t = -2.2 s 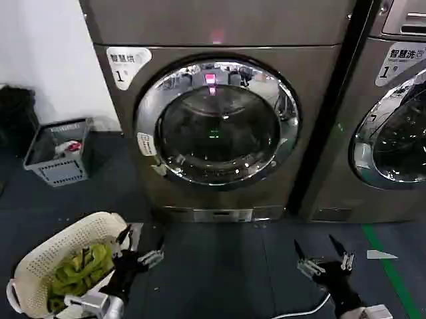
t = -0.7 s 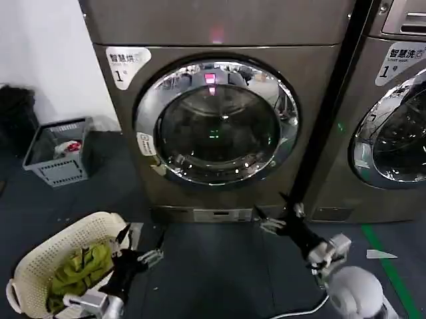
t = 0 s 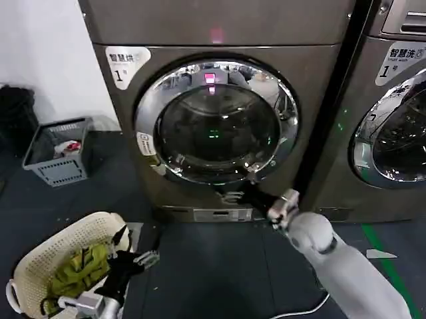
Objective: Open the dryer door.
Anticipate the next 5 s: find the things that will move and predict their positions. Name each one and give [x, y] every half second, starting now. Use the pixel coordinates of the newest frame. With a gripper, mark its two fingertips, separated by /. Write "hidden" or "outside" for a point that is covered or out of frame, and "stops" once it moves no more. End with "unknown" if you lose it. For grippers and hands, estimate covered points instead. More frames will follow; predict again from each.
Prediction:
round chrome-rimmed glass dryer door: [217, 124] [217, 124] [217, 124] [217, 124] [217, 124] [217, 124] [217, 124] [216, 126] [215, 132] [214, 142] [217, 154]
robot's left gripper: [129, 220]/[157, 225] [129, 221]/[158, 226] [129, 220]/[157, 225] [128, 219]/[156, 223] [127, 217]/[156, 222] [127, 215]/[155, 220] [118, 208]/[146, 212] [98, 192]/[127, 196] [82, 178]/[110, 182] [86, 170]/[113, 176] [103, 157]/[128, 166]
robot's right gripper: [196, 174]/[213, 159] [171, 169]/[186, 153] [156, 168]/[171, 150] [142, 160]/[157, 143] [129, 157]/[144, 140] [121, 156]/[137, 140] [117, 159]/[132, 142] [115, 168]/[128, 149] [115, 180]/[125, 158] [125, 209]/[127, 183] [143, 241]/[137, 209]

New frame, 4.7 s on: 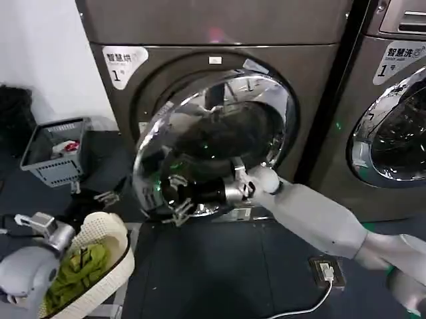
round chrome-rimmed glass dryer door: [213, 147] [219, 159] [235, 171] [251, 183] [263, 191] [297, 199] [329, 203] [351, 203] [364, 202] [374, 198] [382, 189]
robot's left gripper: [93, 165]/[119, 173] [113, 154]/[137, 163] [148, 153]/[169, 166] [192, 168]/[211, 186] [215, 177]/[233, 198] [244, 185]/[262, 211] [278, 188]/[297, 218] [302, 192]/[321, 224] [324, 196]/[344, 228] [345, 200]/[366, 233] [359, 192]/[380, 225]
robot's right gripper: [131, 221]/[130, 193] [155, 257]/[146, 223] [197, 292]/[178, 254] outside/[207, 276] [262, 301]/[244, 260] [315, 254]/[307, 220] [393, 234]/[396, 208] outside outside stops

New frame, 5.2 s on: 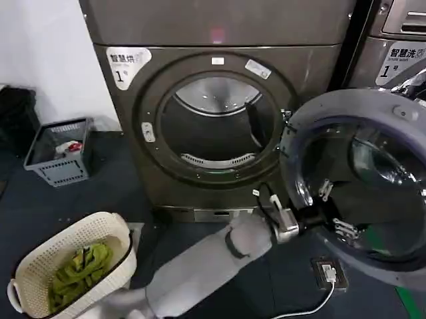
round chrome-rimmed glass dryer door: [385, 185] [384, 169] [380, 152] [381, 154] [383, 158] stops
robot's left gripper: [363, 184]/[383, 217] [360, 167]/[378, 196] [338, 153]/[355, 177] [341, 153]/[358, 178] [363, 164]/[383, 192] [328, 192]/[346, 223] [262, 215]/[276, 247] [205, 226]/[215, 254] [153, 222]/[163, 245] [115, 220]/[133, 236] [97, 231]/[119, 242]

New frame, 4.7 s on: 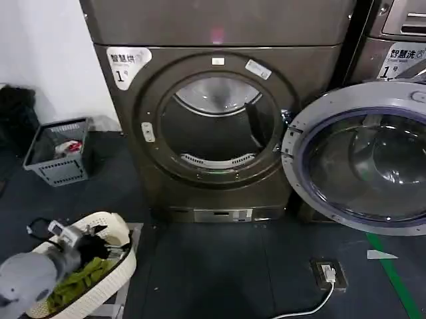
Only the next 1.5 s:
robot's left gripper: [110, 224]/[129, 238] [92, 230]/[115, 239] [66, 243]/[91, 246] [53, 261]/[80, 258]

